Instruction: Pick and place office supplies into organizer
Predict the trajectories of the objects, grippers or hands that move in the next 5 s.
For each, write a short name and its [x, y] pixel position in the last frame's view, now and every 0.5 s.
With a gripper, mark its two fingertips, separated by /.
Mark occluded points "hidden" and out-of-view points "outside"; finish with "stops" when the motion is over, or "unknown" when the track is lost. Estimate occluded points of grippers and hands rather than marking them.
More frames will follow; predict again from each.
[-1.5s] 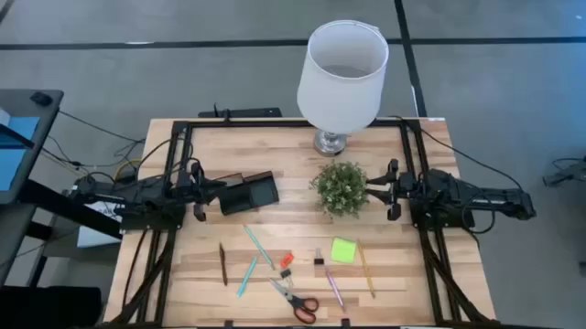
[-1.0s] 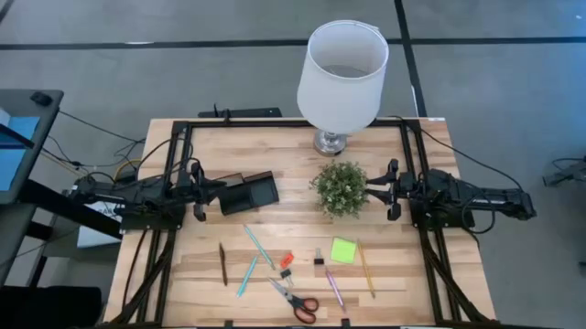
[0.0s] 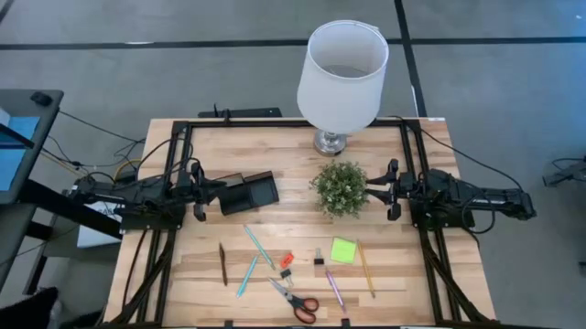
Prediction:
robot's left gripper: [227, 184]/[228, 187] [227, 184]/[228, 187] [227, 184]/[228, 187] [227, 184]/[228, 187] [227, 184]/[228, 187] [227, 184]/[228, 187] [227, 184]/[228, 187] [227, 184]/[228, 187] [225, 210]/[224, 213] [232, 202]/[232, 206] [252, 207]/[252, 210]
robot's right gripper: [364, 189]/[364, 182] [364, 189]/[364, 182] [364, 189]/[364, 182] [364, 189]/[364, 182] [364, 189]/[364, 182] [364, 189]/[364, 182] [364, 189]/[364, 182] [364, 189]/[364, 182] [365, 187]/[365, 180] [375, 183]/[375, 175] [352, 234]/[349, 226]

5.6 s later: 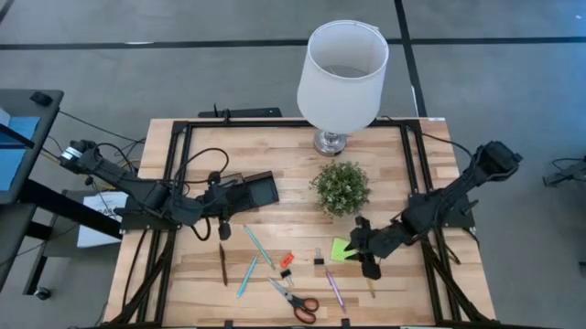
green sticky note pad: [343, 250] [343, 251] [342, 254] [342, 255] [340, 257] [331, 253] [310, 242] [293, 217] [275, 192] [264, 179] [262, 187]
black binder clip: [319, 259] [319, 259] [319, 259] [319, 259] [319, 259] [314, 260] [303, 264] stops
robot's left gripper: [249, 199]/[250, 203] [249, 198]/[250, 202] [249, 198]/[250, 202] [247, 199]/[248, 203] [247, 199]/[248, 203] [247, 199]/[248, 202] [247, 199]/[248, 202] [242, 185]/[244, 189] [233, 173]/[235, 176] stops
robot's right gripper: [345, 258]/[345, 250] [348, 243]/[350, 237] [346, 248]/[347, 242] [347, 250]/[348, 243] [346, 253]/[347, 247] [343, 254]/[343, 254] [316, 238]/[316, 238] [277, 194]/[277, 194] [265, 181]/[265, 181] [272, 179]/[272, 179] [266, 184]/[266, 182]

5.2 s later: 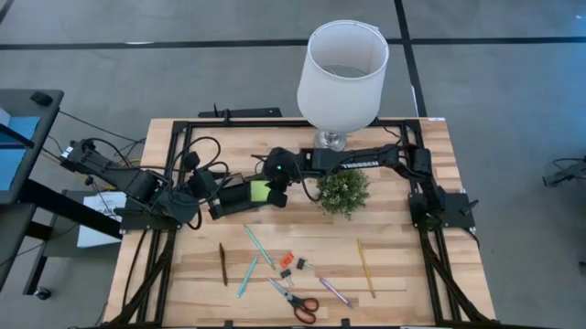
brown pen: [223, 264] [223, 264] [223, 264] [223, 264] hidden hidden hidden hidden [227, 233] [234, 226] [234, 222]
robot's left gripper: [231, 173]/[233, 177] [232, 192]/[233, 196] [215, 233]/[217, 236] [215, 274]/[218, 276] [220, 278]/[226, 281] [224, 273]/[232, 276] [211, 276]/[217, 278] [208, 272]/[208, 272] [210, 249]/[210, 250] [221, 224]/[221, 224] [216, 227]/[220, 234]
robot's right gripper: [266, 185]/[267, 180] [265, 184]/[266, 177] [270, 196]/[269, 188] [292, 211]/[290, 203] [295, 210]/[293, 202] [295, 197]/[293, 189] [296, 194]/[295, 186] [300, 200]/[299, 192] [312, 223]/[312, 215] [324, 250]/[324, 243] [319, 249]/[319, 241]

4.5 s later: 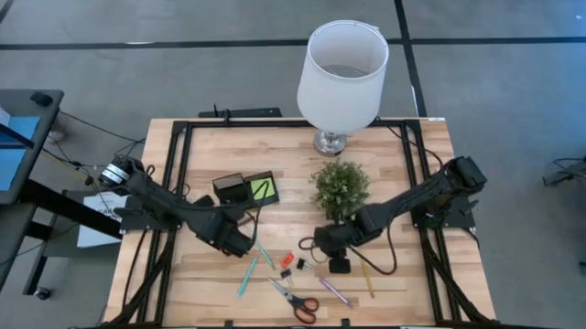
brown pen: [234, 226] [234, 222] [233, 219] [234, 219] [235, 213] [231, 190] [227, 167] [215, 161] [217, 164] [223, 176] [227, 172]
robot's left gripper: [221, 224]/[221, 224] [216, 227]/[220, 234] [218, 225]/[223, 234] [224, 234]/[224, 235] [218, 217]/[218, 217] [219, 196]/[219, 196] [213, 168]/[213, 168] [200, 166]/[200, 166] [211, 171]/[211, 171] [220, 180]/[220, 180] [222, 180]/[222, 180]
robot's right gripper: [324, 250]/[324, 243] [319, 249]/[319, 241] [314, 241]/[315, 234] [304, 248]/[303, 241] [301, 248]/[300, 241] [300, 247]/[299, 240] [300, 246]/[299, 238] [296, 246]/[296, 238] [263, 210]/[264, 202] [240, 183]/[241, 176] [221, 178]/[222, 171]

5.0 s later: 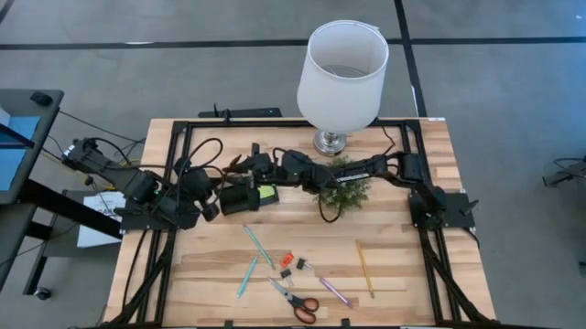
robot's left gripper: [222, 180]/[222, 180] [222, 177]/[222, 177] [222, 180]/[222, 180] [223, 180]/[223, 180] [223, 180]/[223, 180] [220, 175]/[225, 182] [216, 156]/[222, 164] [216, 154]/[222, 161] [216, 154]/[222, 162] [216, 154]/[222, 162] [224, 184]/[227, 193]
robot's right gripper: [221, 178]/[222, 171] [225, 194]/[225, 187] [223, 171]/[225, 164] [223, 171]/[224, 167] [223, 170]/[224, 168] [224, 171]/[225, 170] [229, 171]/[229, 170] [226, 172]/[226, 171] [228, 177]/[229, 175] [229, 179]/[231, 172] [245, 200]/[246, 192]

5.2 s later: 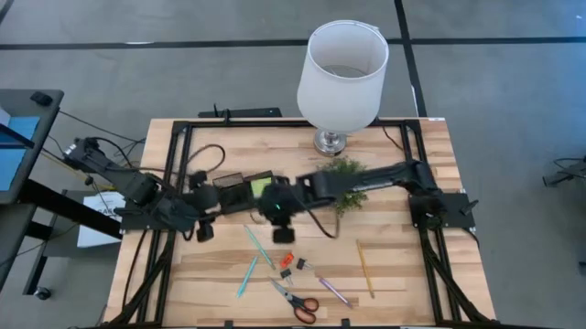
light blue pen: [247, 277] [247, 277] [247, 277] [247, 277] [247, 277] [248, 277] [249, 274] [246, 266] [244, 258] [244, 252] [244, 249]
robot's left gripper: [229, 204]/[230, 213] [243, 246]/[243, 255] [233, 285]/[237, 291] [230, 293]/[235, 299] [235, 294]/[241, 299] [235, 297]/[240, 303] [233, 288]/[237, 292] [228, 277]/[229, 277] [221, 263]/[221, 263] [228, 260]/[228, 260] [232, 254]/[232, 254]
robot's right gripper: [267, 220]/[267, 213] [292, 243]/[292, 236] [307, 227]/[308, 221] [305, 227]/[306, 221] [305, 228]/[307, 222] [305, 228]/[307, 222] [305, 228]/[306, 222] [305, 228]/[306, 222] [314, 236]/[315, 230] [285, 269]/[283, 263] [269, 258]/[266, 250]

